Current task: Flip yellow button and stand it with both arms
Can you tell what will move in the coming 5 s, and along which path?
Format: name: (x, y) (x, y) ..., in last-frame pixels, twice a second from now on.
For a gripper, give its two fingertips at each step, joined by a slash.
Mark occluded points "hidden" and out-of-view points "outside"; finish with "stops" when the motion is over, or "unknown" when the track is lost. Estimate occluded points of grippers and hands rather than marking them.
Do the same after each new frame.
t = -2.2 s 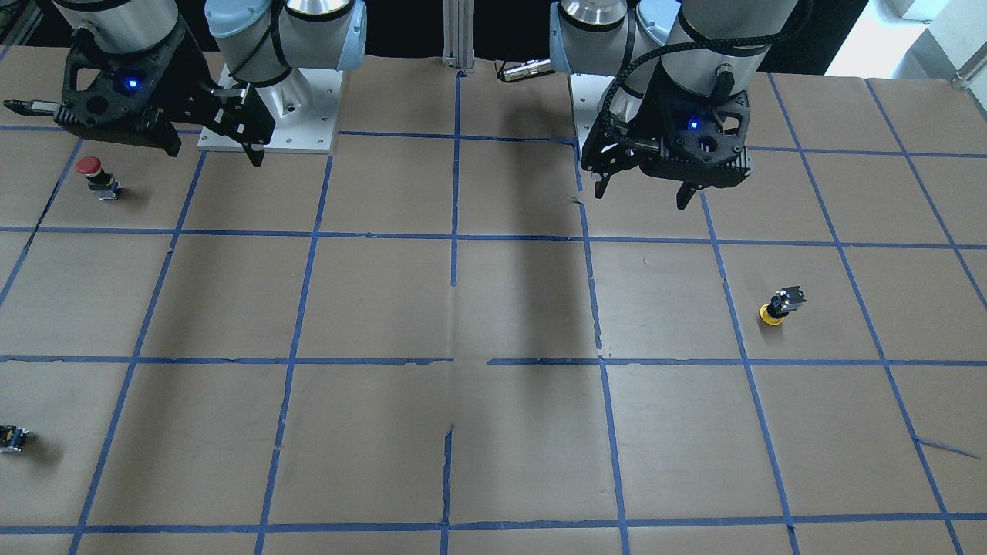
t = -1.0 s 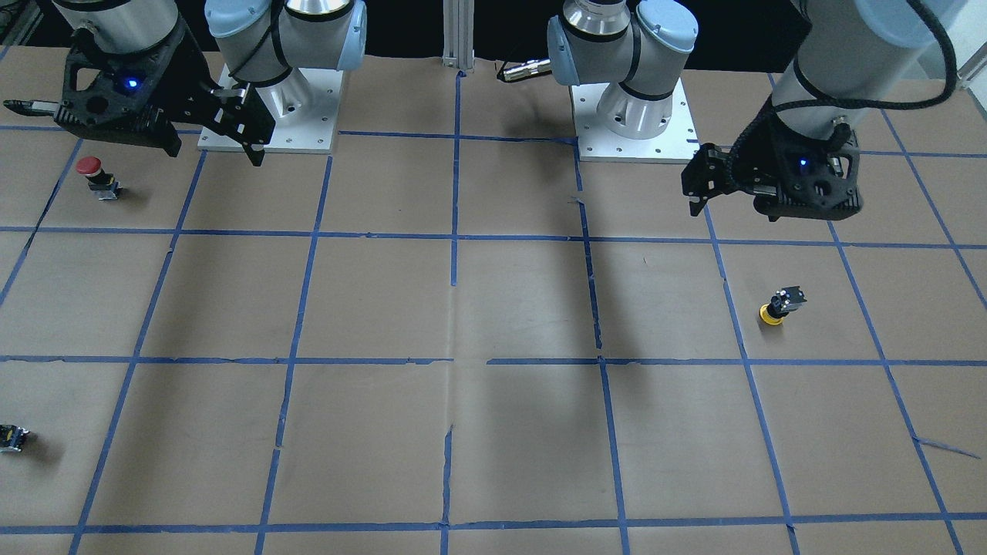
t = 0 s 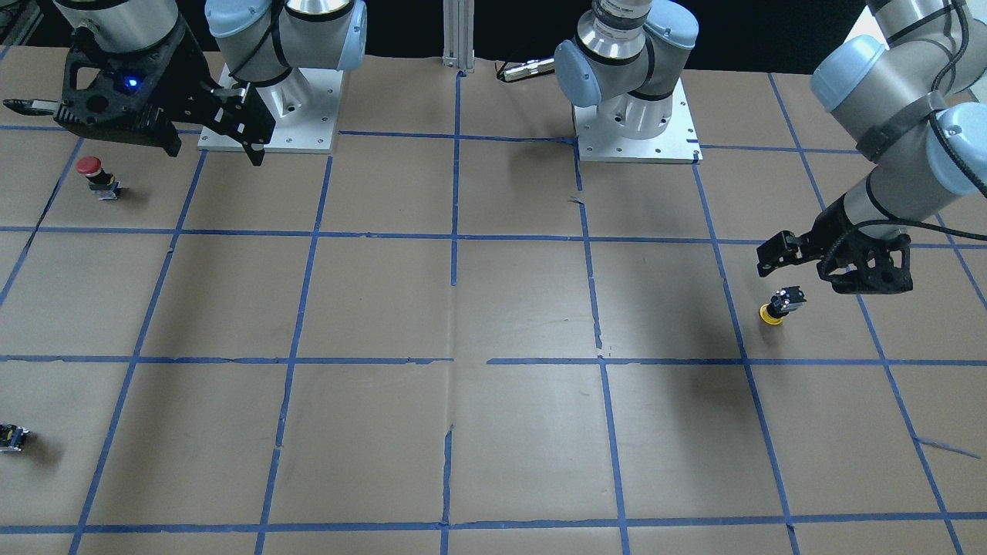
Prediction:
yellow push button: (782, 305) (782, 305) (782, 305) (780, 307) (748, 307) (669, 300) (601, 282) (538, 259) (483, 237) (470, 220) (457, 203)
robot's left gripper: (816, 270)/(762, 270) (826, 289)/(776, 292) (813, 298)/(767, 301) (799, 302)/(776, 303) (771, 303)/(752, 302) (681, 296)/(667, 288) (622, 289)/(616, 277) (569, 276)/(570, 262) (491, 235)/(497, 212) (472, 212)/(482, 188) (472, 211)/(482, 188)
robot's right gripper: (257, 161)/(181, 152) (252, 164)/(175, 156) (252, 168)/(175, 160) (254, 169)/(179, 159) (246, 175)/(176, 158) (254, 192)/(202, 165) (296, 227)/(273, 184) (329, 245)/(319, 193) (361, 242)/(349, 190) (373, 241)/(359, 195) (404, 220)/(384, 181)

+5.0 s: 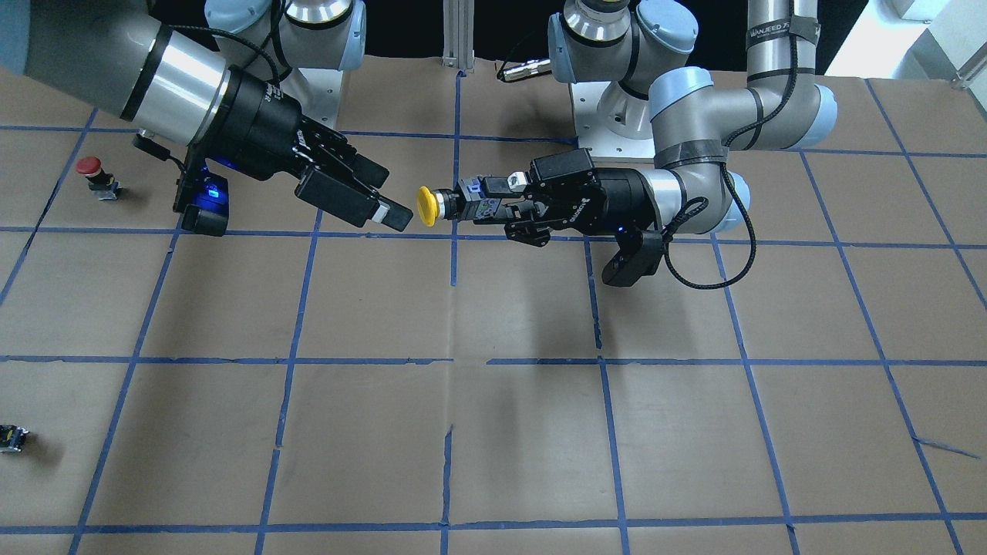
yellow push button: (456, 202) (456, 200) (455, 197) (455, 197) (455, 197) (446, 203) (428, 214) (337, 247) (241, 279) (184, 288) (126, 296)
robot's left gripper: (472, 211)/(482, 188) (469, 209)/(479, 186) (469, 209)/(479, 185) (469, 209)/(479, 185) (469, 209)/(479, 185) (470, 215)/(486, 179) (473, 219)/(495, 167) (478, 227)/(471, 173) (512, 258)/(474, 213) (566, 239)/(503, 214) (678, 218)/(603, 212)
robot's right gripper: (406, 220)/(386, 181) (432, 224)/(407, 188) (445, 226)/(420, 194) (445, 225)/(425, 198) (442, 221)/(430, 205) (444, 218)/(433, 203) (424, 230)/(414, 213) (313, 280)/(306, 261) (221, 298)/(211, 277) (132, 292)/(125, 267) (85, 305)/(78, 281)

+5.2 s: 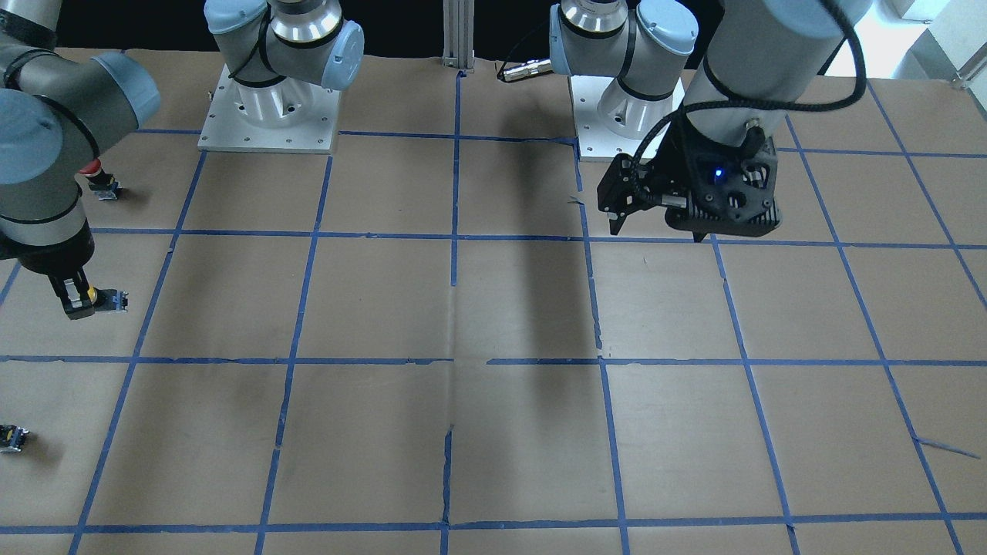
yellow push button: (106, 299) (88, 300) (70, 301) (56, 302) (59, 299) (62, 296) stops
robot's left gripper: (691, 233)/(616, 227) (690, 258)/(616, 249) (701, 239)/(627, 232) stops
robot's right gripper: (82, 312)/(75, 289) (54, 314)/(46, 291) (33, 312)/(25, 290) (31, 312)/(24, 289) (33, 309)/(26, 287) (39, 309)/(31, 287) (41, 309)/(33, 285) (44, 308)/(34, 278) (28, 307)/(10, 260) (13, 312)/outside (59, 276)/(21, 230)

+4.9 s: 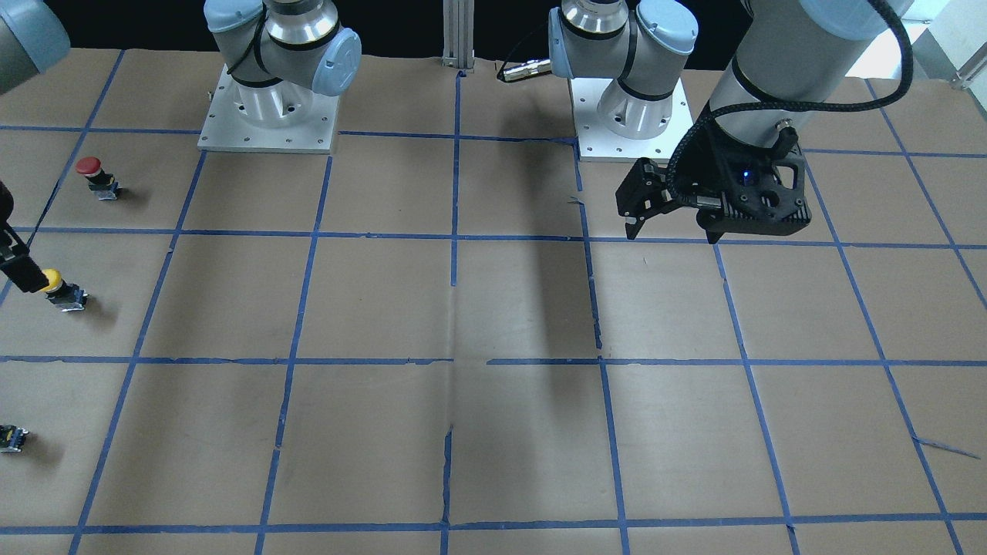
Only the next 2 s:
robot's right gripper: (39, 287)/(4, 238) (175, 236)/(123, 202) (253, 167)/(189, 147) (245, 165)/(174, 149) (257, 161)/(184, 149)

